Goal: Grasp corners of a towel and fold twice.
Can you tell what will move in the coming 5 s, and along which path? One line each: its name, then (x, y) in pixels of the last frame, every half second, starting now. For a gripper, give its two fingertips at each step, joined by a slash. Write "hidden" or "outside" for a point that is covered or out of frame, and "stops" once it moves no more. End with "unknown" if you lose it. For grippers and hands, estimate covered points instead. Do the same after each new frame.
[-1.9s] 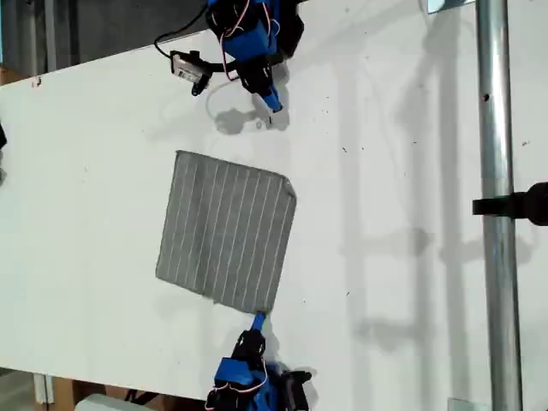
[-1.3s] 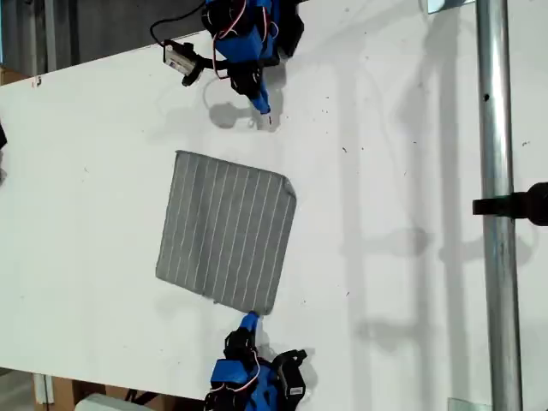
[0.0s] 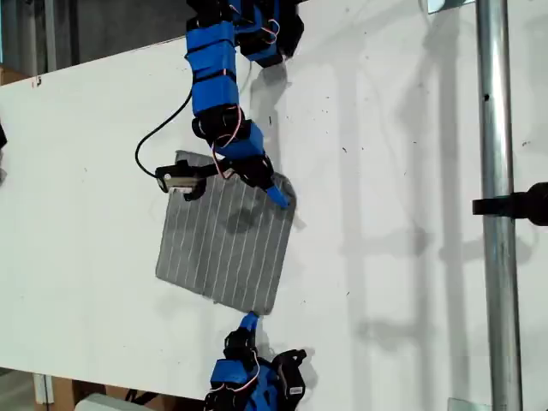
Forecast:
gray striped towel: (226, 231) (226, 231) (224, 229) (224, 229) (224, 229) (224, 229) (233, 230) (243, 231) (254, 231) (235, 220) (212, 207)
robot's left gripper: (254, 314)/(254, 313) (254, 314)/(254, 313) (254, 313)/(254, 313) (245, 325)/(245, 324) (250, 312)/(259, 300) (250, 308)/(265, 285) (257, 312)/(265, 293) (255, 314)/(255, 313) (273, 313)/(274, 313) (223, 290)/(223, 289) (183, 260)/(184, 259)
robot's right gripper: (271, 184)/(262, 162) (273, 179)/(264, 156) (278, 189)/(277, 186) (278, 191)/(278, 190) (279, 191)/(278, 191) (279, 193)/(279, 192) (279, 191)/(279, 191) (277, 193)/(276, 192) (309, 189)/(309, 188) (234, 177)/(234, 177) (191, 156)/(191, 155)

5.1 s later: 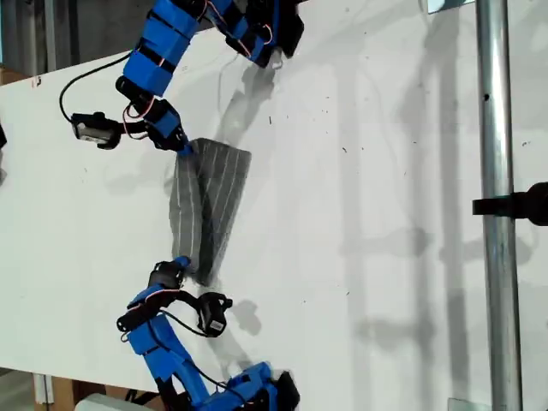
gray striped towel: (206, 204) (217, 211) (218, 212) (218, 212) (218, 212) (220, 209) (234, 190) (247, 171) (253, 165) (249, 178) (244, 192)
robot's left gripper: (182, 258)/(183, 257) (205, 269)/(205, 268) (197, 283)/(199, 259) (217, 291)/(218, 284) (244, 308)/(245, 308) (249, 309)/(249, 309) stops
robot's right gripper: (187, 153)/(187, 153) (231, 161)/(231, 160) (229, 145)/(225, 120) (242, 108)/(245, 87) (251, 120)/(260, 88) (239, 149)/(250, 118) (223, 176)/(226, 165) (247, 124)/(247, 123) (242, 160)/(242, 159) (220, 198)/(220, 192) (197, 185)/(199, 178)

